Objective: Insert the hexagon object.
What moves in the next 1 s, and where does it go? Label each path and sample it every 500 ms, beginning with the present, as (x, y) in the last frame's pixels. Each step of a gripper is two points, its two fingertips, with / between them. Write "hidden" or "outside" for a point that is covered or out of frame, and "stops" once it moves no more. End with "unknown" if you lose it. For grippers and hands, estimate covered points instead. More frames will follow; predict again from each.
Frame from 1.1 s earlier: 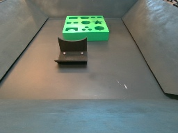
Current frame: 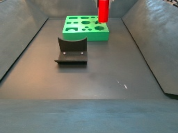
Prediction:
red hexagonal peg: (103, 9) (101, 18) (98, 23)
robot gripper: (98, 7)/(110, 8) (95, 15)/(107, 17) (92, 20)/(103, 21)

